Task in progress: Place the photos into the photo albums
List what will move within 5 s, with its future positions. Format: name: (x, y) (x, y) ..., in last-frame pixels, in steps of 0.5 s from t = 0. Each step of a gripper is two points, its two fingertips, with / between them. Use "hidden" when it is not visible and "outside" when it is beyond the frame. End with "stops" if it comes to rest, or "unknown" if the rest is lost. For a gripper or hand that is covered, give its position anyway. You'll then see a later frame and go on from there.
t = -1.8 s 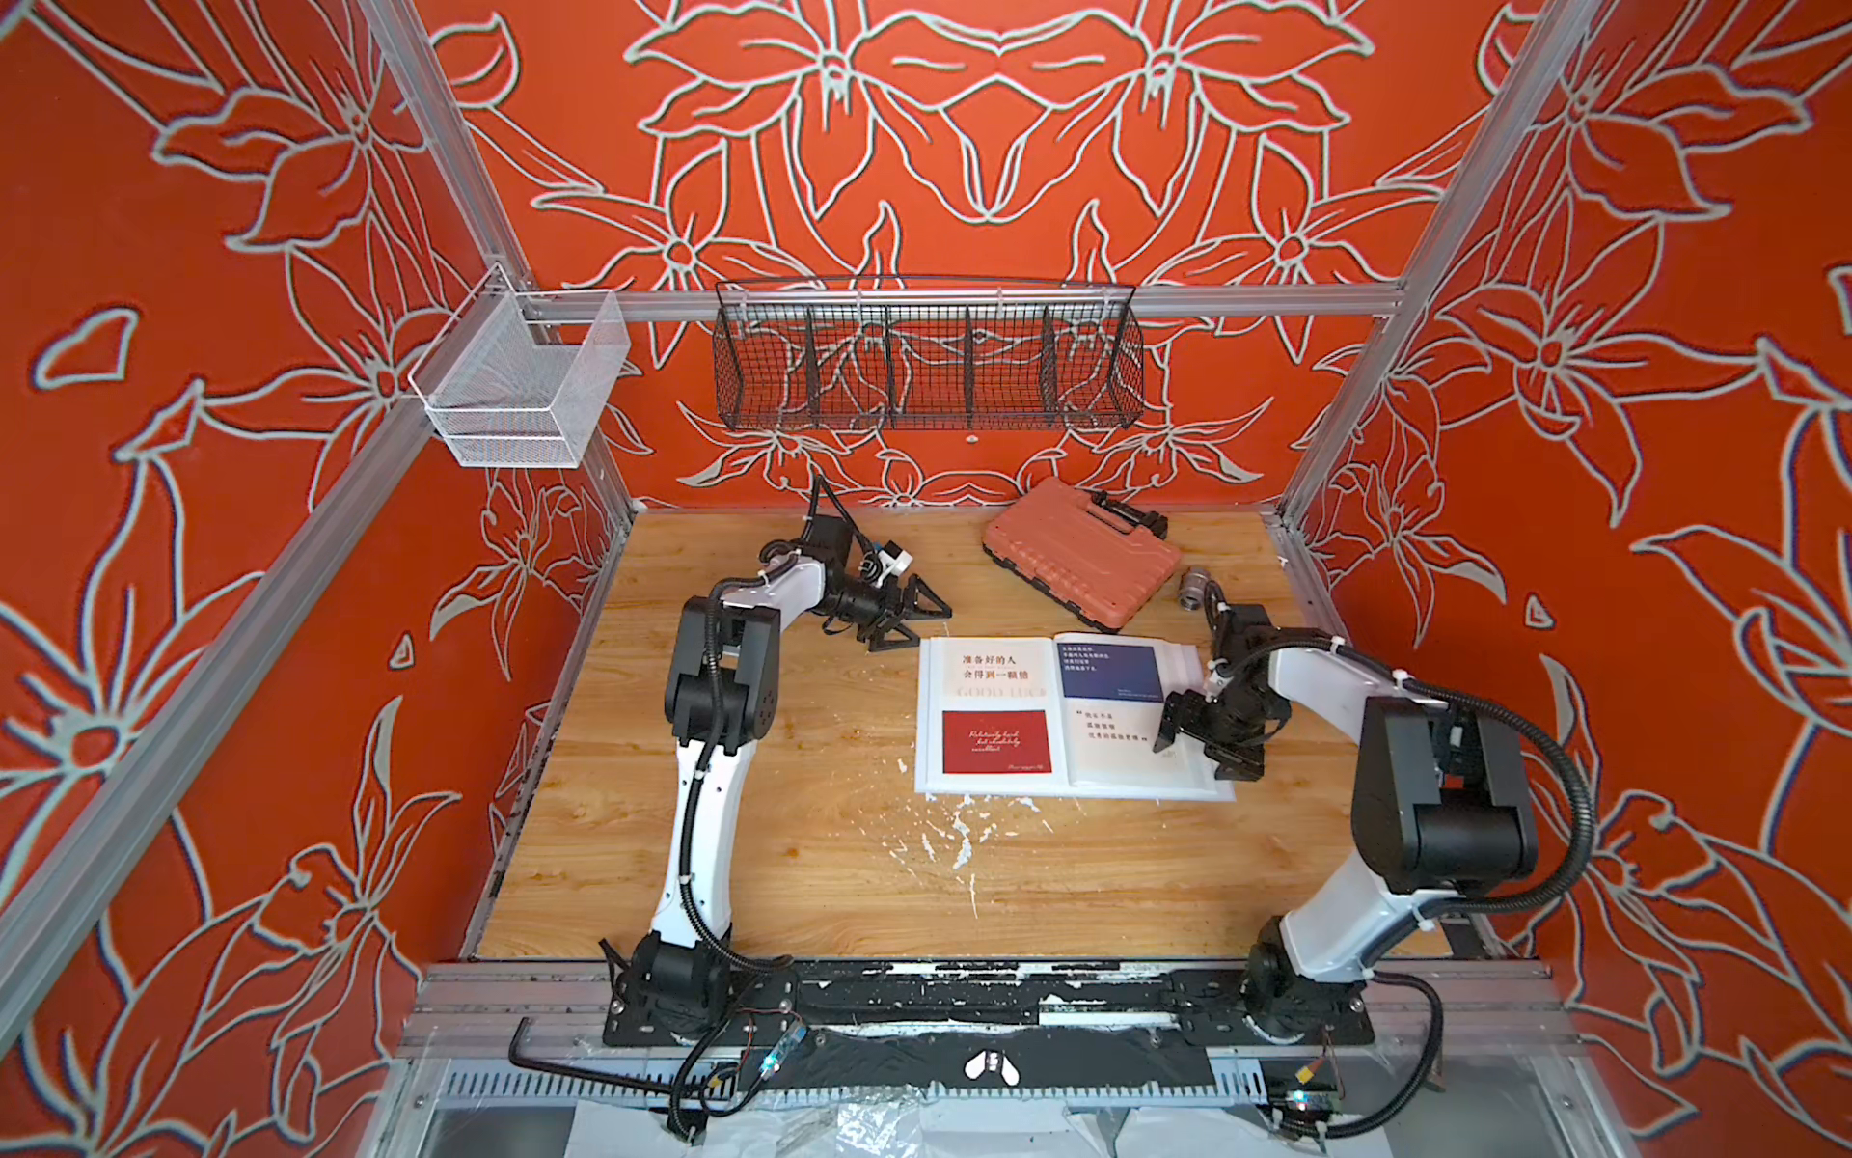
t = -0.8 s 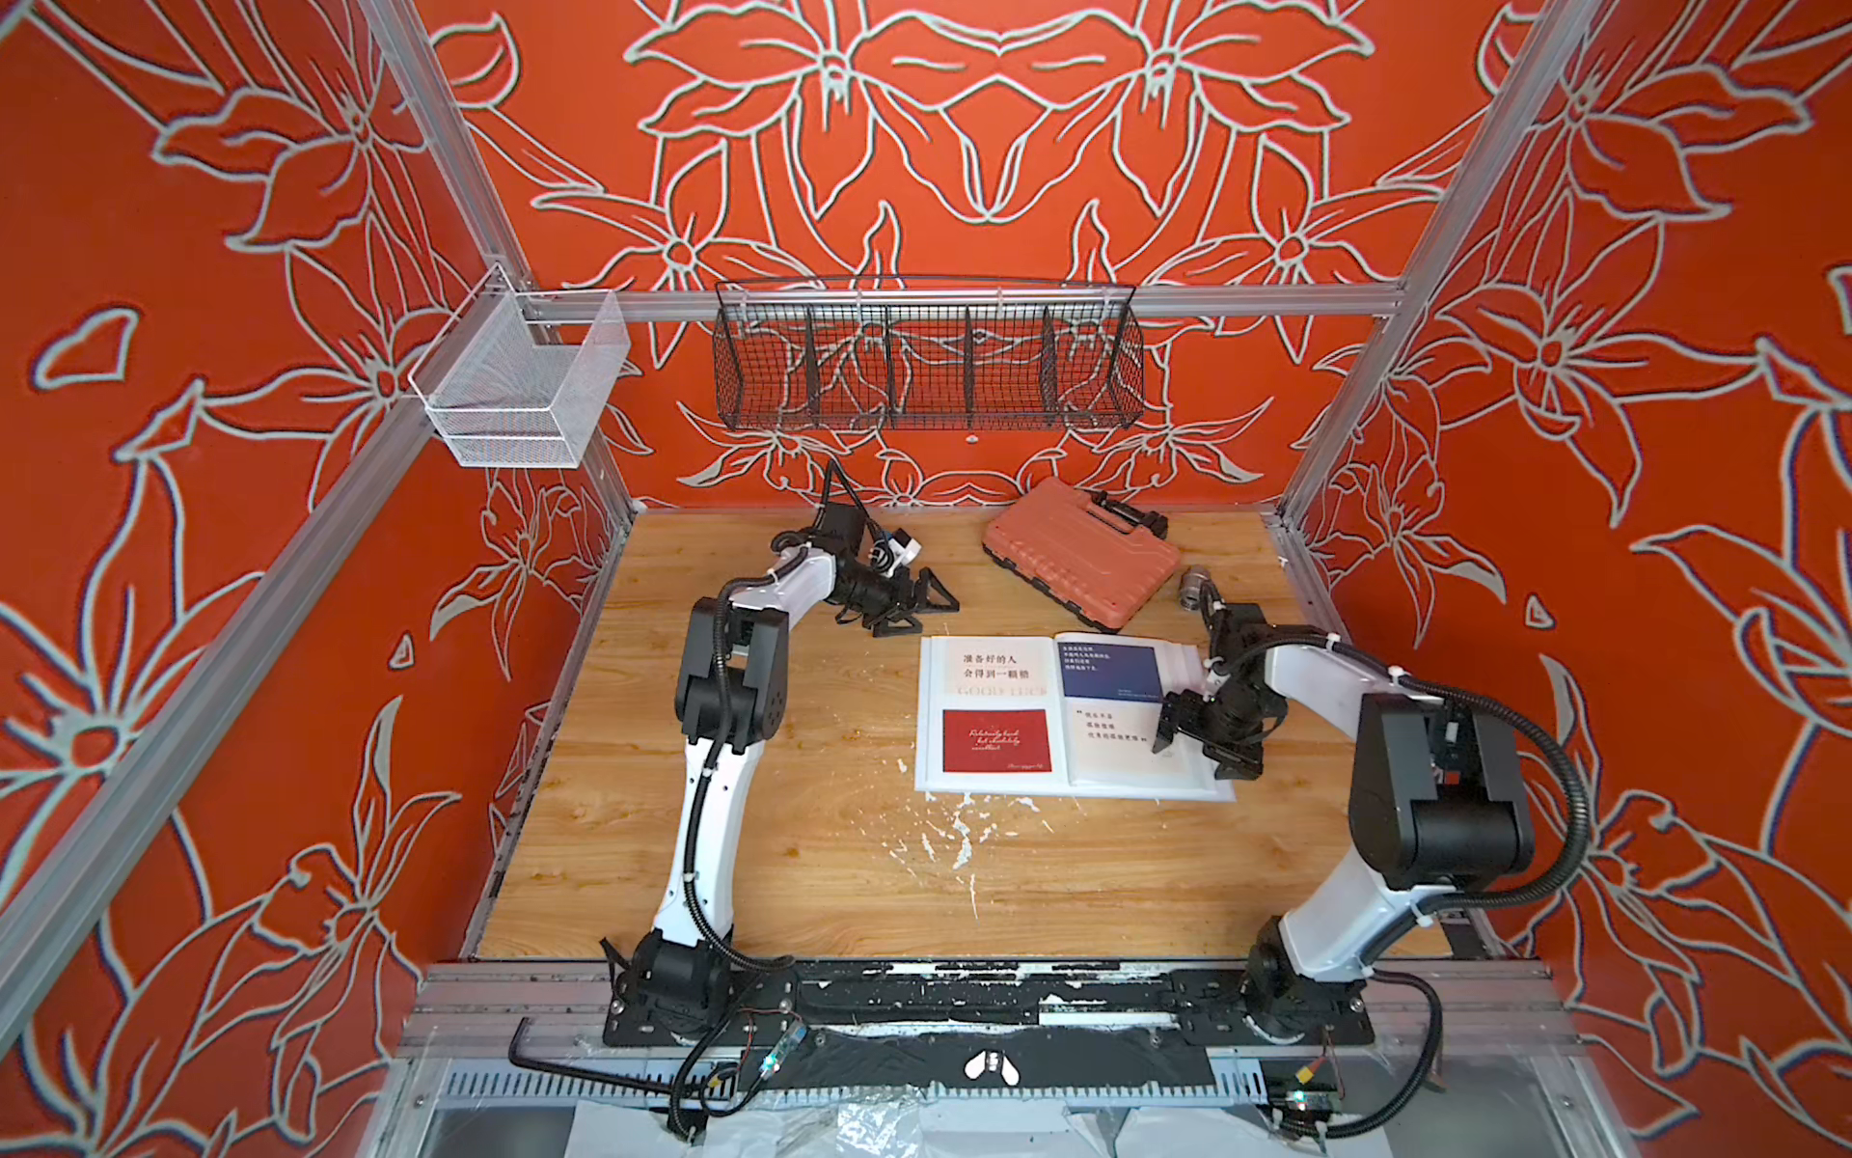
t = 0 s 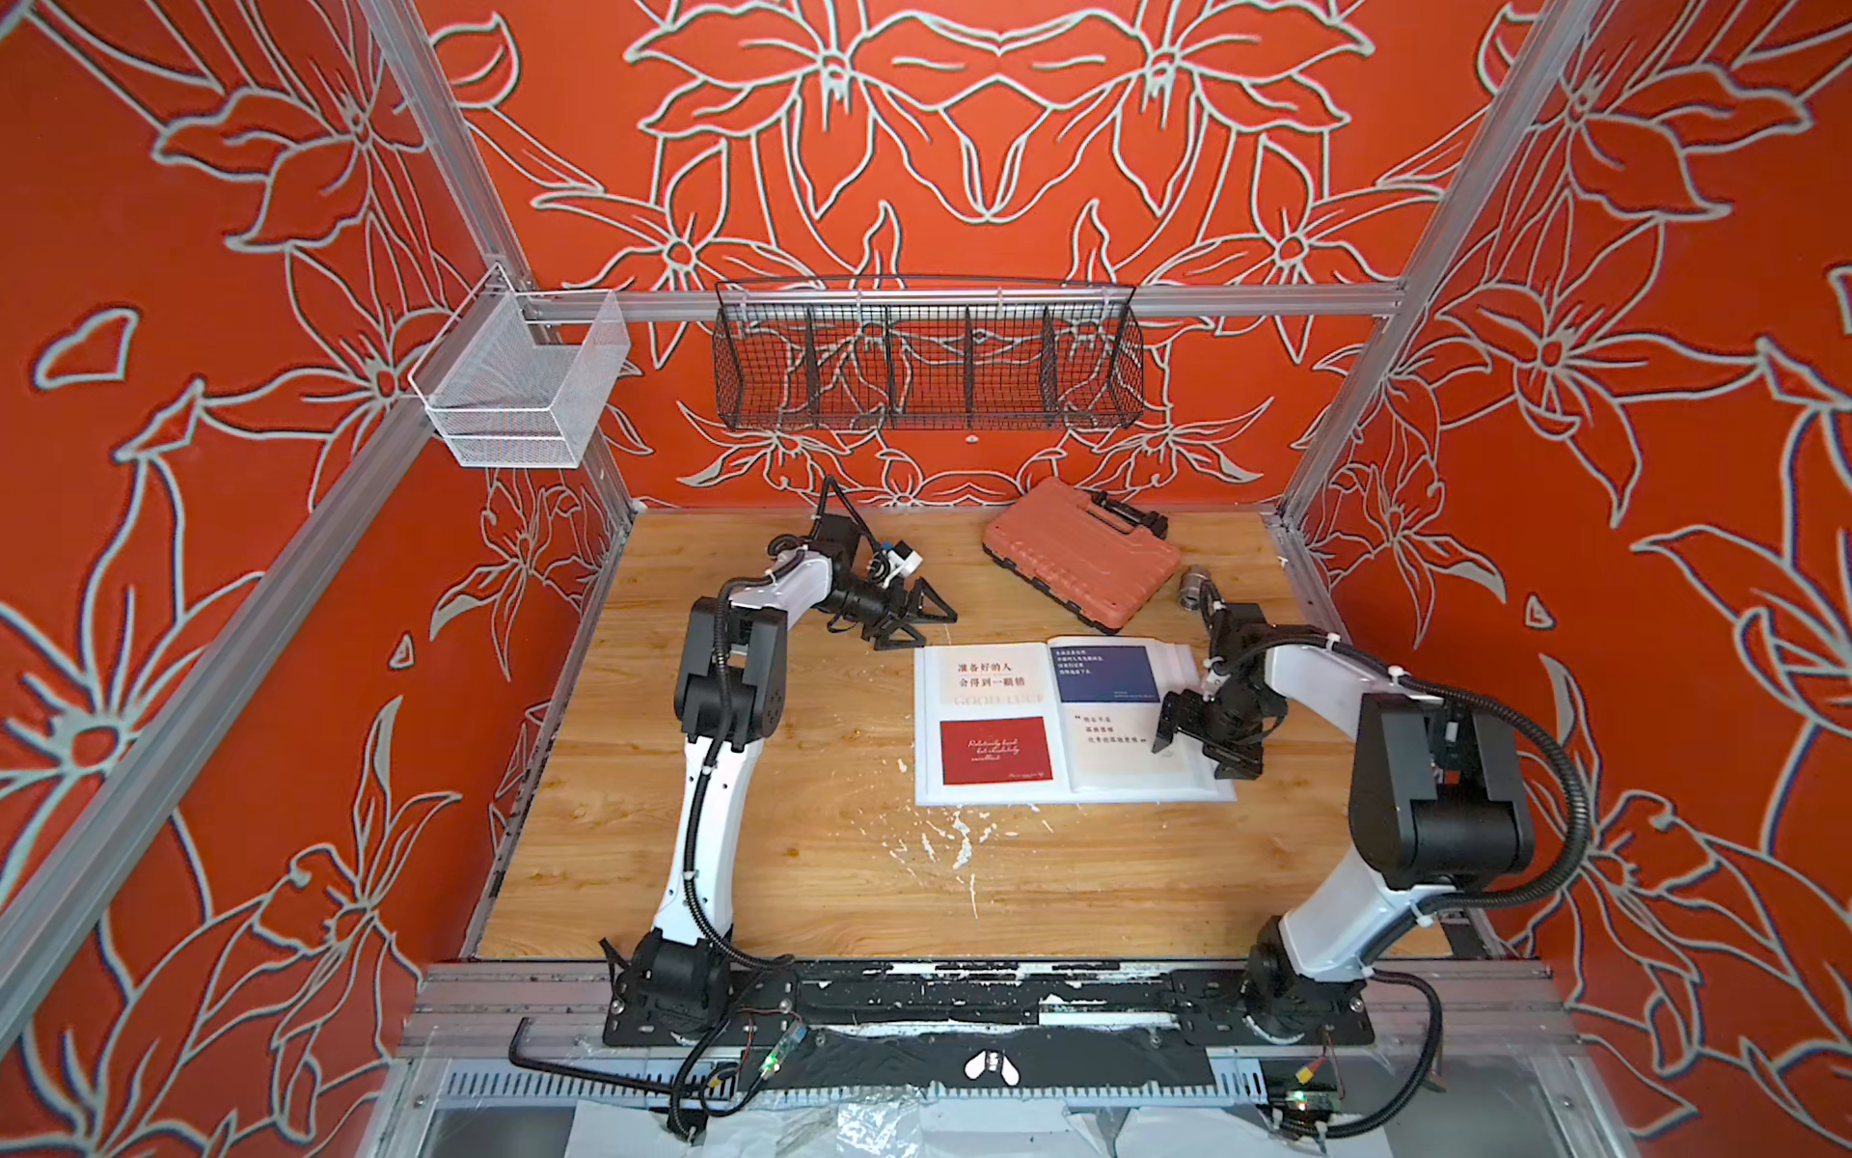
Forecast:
white photo album: (1068, 721) (1064, 726) (1059, 732) (1059, 732) (1059, 732) (1059, 733) (1059, 734) (1059, 735) (1064, 730) (1082, 717) (1118, 716)
left gripper: (926, 643)/(958, 617) (917, 655)/(953, 629) (906, 666)/(946, 640) (890, 664)/(931, 640) (898, 669)/(937, 643) (901, 671)/(938, 647) (904, 681)/(941, 653) (907, 691)/(944, 659) (920, 686)/(960, 652) (957, 658)/(999, 628) (1024, 644)/(1067, 621)
right gripper: (1152, 747)/(1215, 773) (1153, 749)/(1219, 776) (1155, 753)/(1224, 779) (1155, 753)/(1224, 779) (1155, 753)/(1224, 779) (1155, 752)/(1224, 779) (1156, 751)/(1224, 778) (1157, 750)/(1224, 776) (1157, 738)/(1224, 765) (1163, 714)/(1229, 744) (1189, 702)/(1251, 739)

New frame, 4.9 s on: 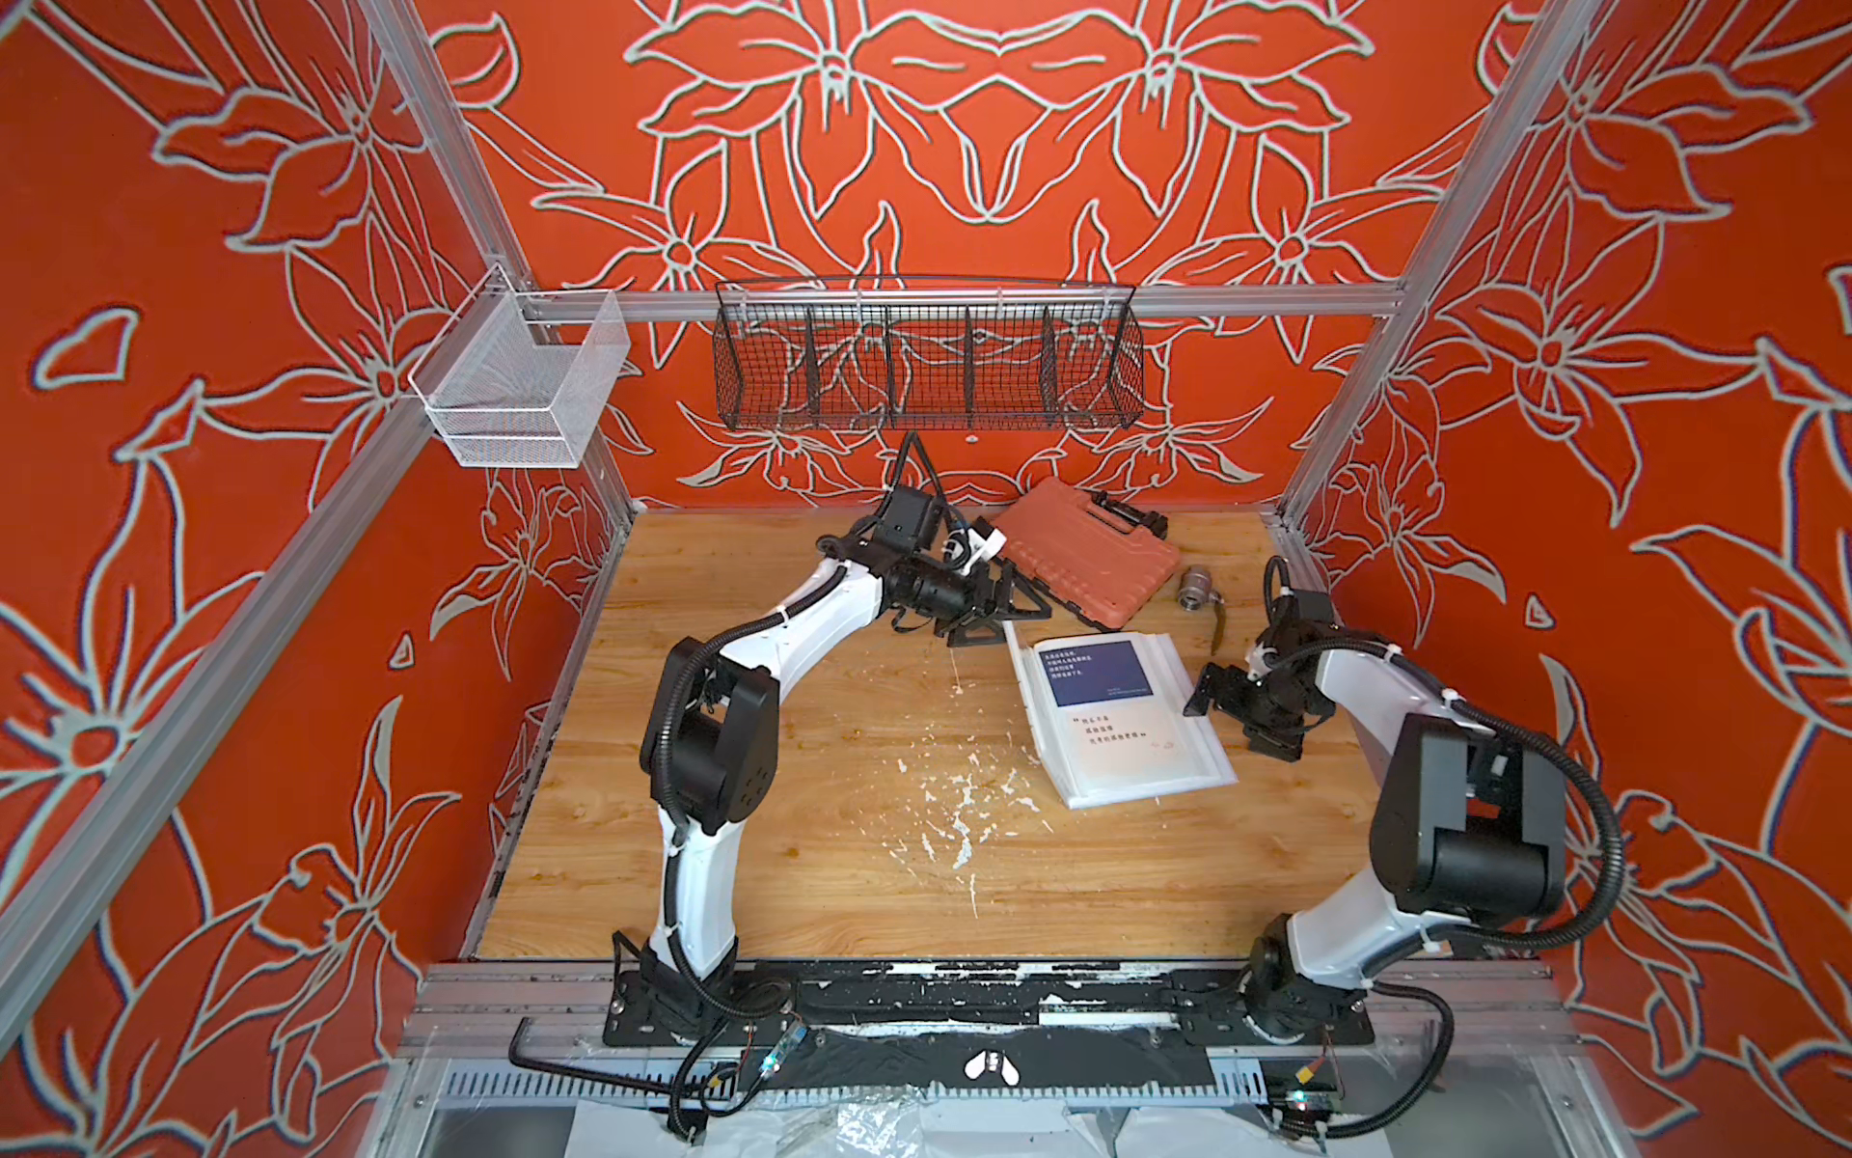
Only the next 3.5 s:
white photo album: (1114, 715) (1131, 718) (1148, 713) (1149, 712) (1114, 712) (1056, 709) (1033, 706) (1033, 706)
left gripper: (1010, 640)/(1050, 614) (1082, 660)/(1131, 648) (1078, 682)/(1136, 680) (998, 651)/(1056, 635) (917, 650)/(971, 621) (857, 653)/(909, 617) (808, 677)/(856, 652) (762, 716)/(801, 712)
right gripper: (1184, 709)/(1247, 744) (1210, 675)/(1268, 718) (1227, 653)/(1287, 696) (1191, 686)/(1244, 722) (1130, 689)/(1185, 717) (1068, 686)/(1124, 705) (1087, 685)/(1135, 699) (1153, 688)/(1190, 695)

